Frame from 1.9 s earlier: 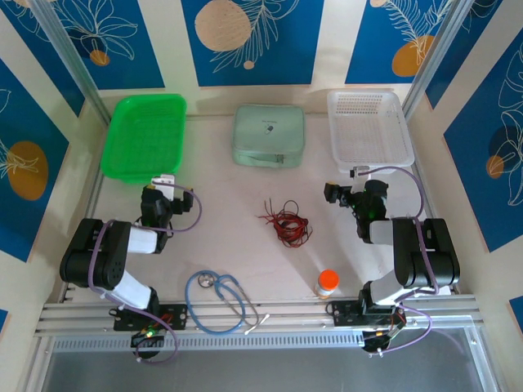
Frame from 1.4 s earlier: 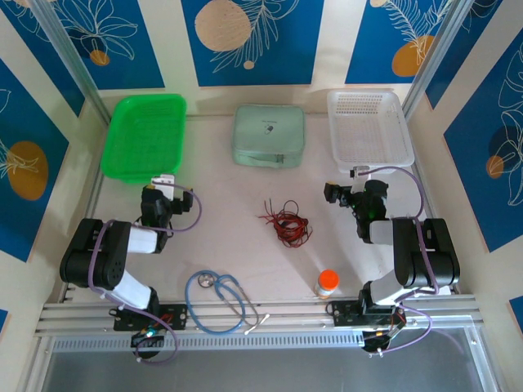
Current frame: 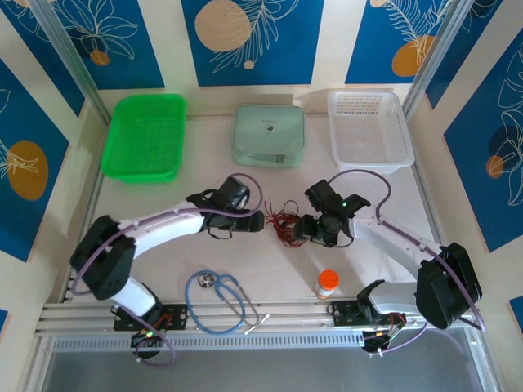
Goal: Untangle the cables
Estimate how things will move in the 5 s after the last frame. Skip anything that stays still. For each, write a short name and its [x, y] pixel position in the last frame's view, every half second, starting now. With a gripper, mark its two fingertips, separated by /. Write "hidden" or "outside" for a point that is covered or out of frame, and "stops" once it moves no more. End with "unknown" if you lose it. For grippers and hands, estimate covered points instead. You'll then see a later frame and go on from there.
tangle of red and black cables: [288, 226] [289, 223] [289, 219] [284, 221] [278, 219] [273, 215] [268, 212] [261, 205] [260, 207] [259, 210] [259, 213]
thin red cable: [288, 226] [290, 223] [291, 219] [285, 220] [279, 219] [275, 215] [270, 212] [263, 205] [261, 207] [260, 210] [261, 214]
thin red cable: [287, 225] [288, 222] [289, 219] [283, 219] [277, 218] [272, 213] [267, 212] [261, 205] [258, 207] [257, 210] [257, 213]
robot's left gripper: [237, 223]/[259, 223] [268, 223]/[287, 223] [266, 224]/[284, 225] [261, 213]/[277, 218] [249, 211]/[266, 223] [268, 207]/[271, 212] [261, 211]/[261, 212] [250, 200]/[251, 200] [254, 205]/[255, 205] [256, 206]/[257, 206] [260, 209]/[260, 209]
robot's right gripper: [300, 237]/[317, 241] [296, 231]/[310, 237] [298, 225]/[298, 225] [291, 221]/[291, 221] [288, 223]/[288, 223] [287, 218]/[287, 218] [284, 214]/[287, 214] [282, 219]/[299, 221] [265, 208]/[281, 212] [263, 206]/[276, 211] [267, 207]/[268, 207]

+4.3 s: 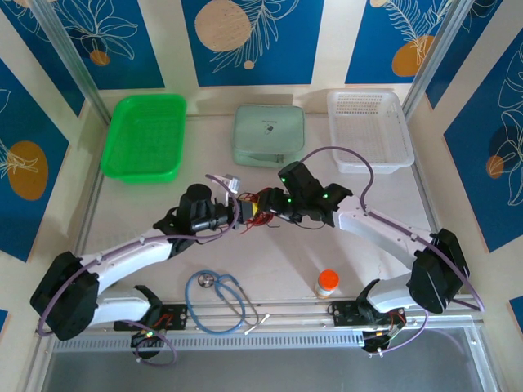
tangle of red and black cables: [259, 208] [259, 212] [258, 215] [259, 221] [260, 234] [258, 234] [259, 234] [264, 229] [267, 228] [269, 228] [273, 226]
thin red cable: [260, 209] [260, 213] [261, 216] [261, 222] [261, 235] [260, 235] [261, 236] [266, 231] [270, 230] [271, 230] [277, 228]
thin red cable: [257, 208] [257, 212] [257, 215] [258, 221] [259, 234] [257, 234] [258, 234] [263, 229] [267, 226] [268, 226] [273, 224]
robot's left gripper: [256, 205]/[257, 205] [258, 209]/[259, 209] [260, 209]/[263, 210] [254, 208]/[256, 209] [248, 225]/[256, 224] [229, 215]/[250, 215] [238, 228]/[254, 227] [260, 226]/[261, 226] [245, 208]/[247, 208] [237, 204]/[257, 209] [251, 224]/[266, 230]
robot's right gripper: [263, 205]/[277, 210] [265, 208]/[270, 210] [277, 206]/[278, 206] [301, 218]/[301, 218] [282, 225]/[290, 227] [274, 227]/[284, 228] [271, 229]/[277, 230] [284, 228]/[285, 228] [279, 218]/[279, 218] [280, 219]/[280, 219] [286, 213]/[286, 214]

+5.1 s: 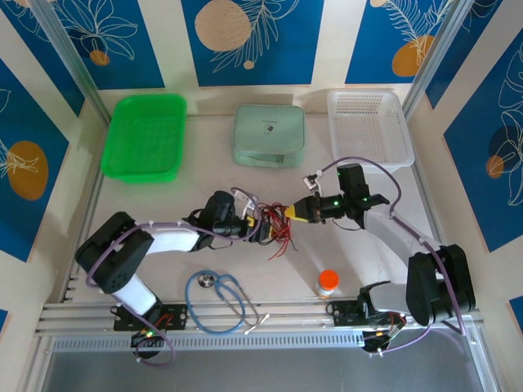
tangle of red and black cables: [275, 225] [279, 219] [273, 217] [277, 220] [285, 222] [291, 221] [290, 220] [274, 215] [260, 218] [254, 223] [254, 222]
thin red cable: [279, 228] [284, 220] [279, 220] [288, 225] [299, 228] [305, 228] [305, 229] [295, 229] [286, 229] [283, 228] [282, 226]
thin red cable: [275, 223] [278, 215] [270, 213] [265, 214] [267, 215] [273, 213] [272, 209] [250, 199] [229, 209] [220, 220] [221, 215]
robot's left gripper: [257, 222]/[270, 228] [277, 211]/[277, 212] [258, 199]/[259, 200] [237, 205]/[242, 206] [225, 207]/[241, 209] [251, 219]/[266, 221] [264, 210]/[264, 210] [234, 193]/[235, 193] [202, 188]/[209, 189] [213, 202]/[223, 204] [187, 217]/[206, 213]
robot's right gripper: [287, 213]/[287, 213] [295, 210]/[295, 210] [303, 216]/[303, 216] [313, 221]/[313, 221] [327, 223]/[332, 224] [287, 212]/[313, 208] [297, 213]/[298, 213] [301, 215]/[303, 214] [283, 231]/[284, 231] [264, 212]/[280, 209] [232, 212]/[248, 209]

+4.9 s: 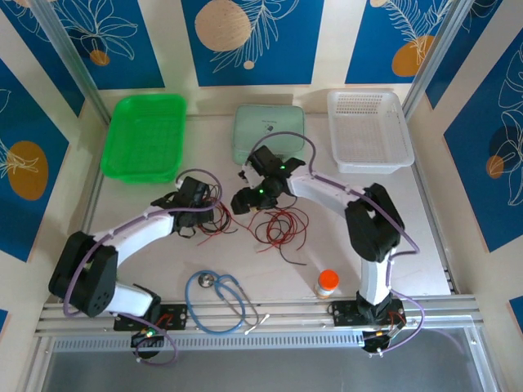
tangle of red and black cables: [254, 223] [254, 220] [260, 218] [272, 220] [291, 223] [289, 221] [291, 221] [292, 222] [290, 222] [280, 222] [267, 222]
thin red cable: [283, 226] [280, 225] [282, 226] [293, 229] [311, 232] [311, 231] [315, 233] [317, 234] [317, 234] [307, 232] [292, 225]
thin red cable: [221, 216] [223, 214] [236, 211] [252, 207] [270, 208] [270, 204] [275, 202] [282, 206] [283, 207] [268, 209] [258, 208]
robot's left gripper: [187, 214]/[206, 211] [208, 214]/[209, 213] [228, 209]/[228, 209] [223, 212]/[227, 212] [231, 218]/[243, 216] [247, 210]/[261, 210] [220, 202]/[228, 202] [211, 204]/[230, 206] [255, 214]/[273, 218] [214, 218]/[234, 220] [213, 208]/[234, 210]
robot's right gripper: [237, 212]/[253, 209] [231, 218]/[248, 214] [244, 218]/[253, 216] [274, 213]/[274, 212] [292, 213]/[293, 213] [287, 212]/[287, 212] [301, 212]/[301, 212] [302, 212]/[321, 212] [300, 231]/[318, 236] [283, 226]/[297, 231] [262, 202]/[274, 206]

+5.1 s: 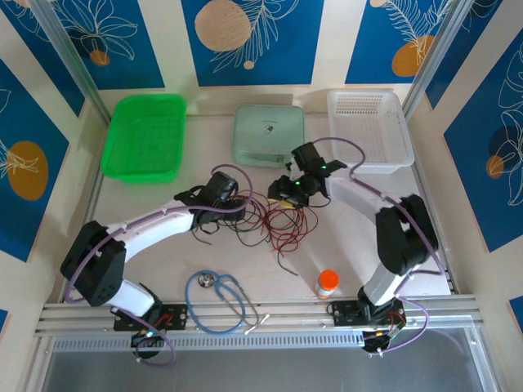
thin red cable: [288, 224] [288, 223] [289, 220] [290, 216] [294, 195] [309, 171] [327, 145] [346, 118] [364, 90] [356, 109] [356, 133]
robot's left gripper: [218, 206]/[239, 209] [245, 212]/[264, 216] [245, 212]/[264, 215] [243, 210]/[262, 213] [240, 201]/[259, 205] [239, 192]/[258, 198] [239, 192]/[258, 198] [238, 193]/[257, 198] [235, 194]/[254, 199] [232, 194]/[251, 200] [229, 194]/[249, 200]
robot's right gripper: [271, 198]/[283, 203] [302, 218]/[311, 221] [300, 223]/[305, 224] [304, 219]/[304, 220] [308, 176]/[308, 176] [322, 147]/[322, 147] [357, 101]/[357, 101] [395, 55]/[395, 55] [398, 46]/[398, 46] [370, 84]/[371, 84] [378, 132]/[378, 132]

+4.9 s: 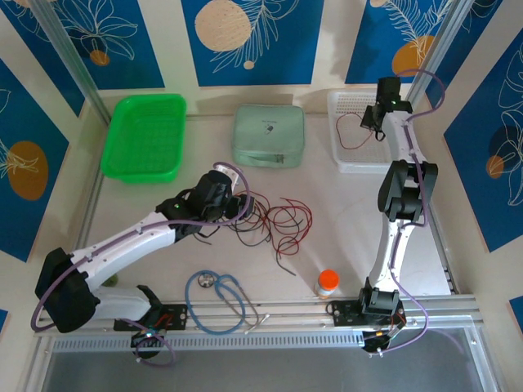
thin red cable: [256, 207] [256, 207] [256, 207] [256, 207] [256, 207] [256, 205] [257, 193] [256, 183] [260, 163] [266, 149] [270, 148]
robot's left gripper: [229, 194]/[249, 200] [235, 199]/[254, 204] [247, 213]/[262, 216] [244, 206]/[256, 207] [234, 205]/[243, 205] [239, 204]/[240, 204] [243, 179]/[244, 179] [243, 169]/[244, 169] [244, 145]/[245, 145] [247, 128]/[247, 128] [259, 132]/[259, 132]
robot's right gripper: [377, 125]/[377, 125] [366, 137]/[382, 142] [354, 124]/[369, 128] [331, 171]/[342, 172] [335, 178]/[344, 179] [338, 182]/[345, 183] [317, 190]/[323, 191] [269, 210]/[275, 210] [251, 223]/[267, 219] [263, 211]/[278, 200] [263, 189]/[279, 172]

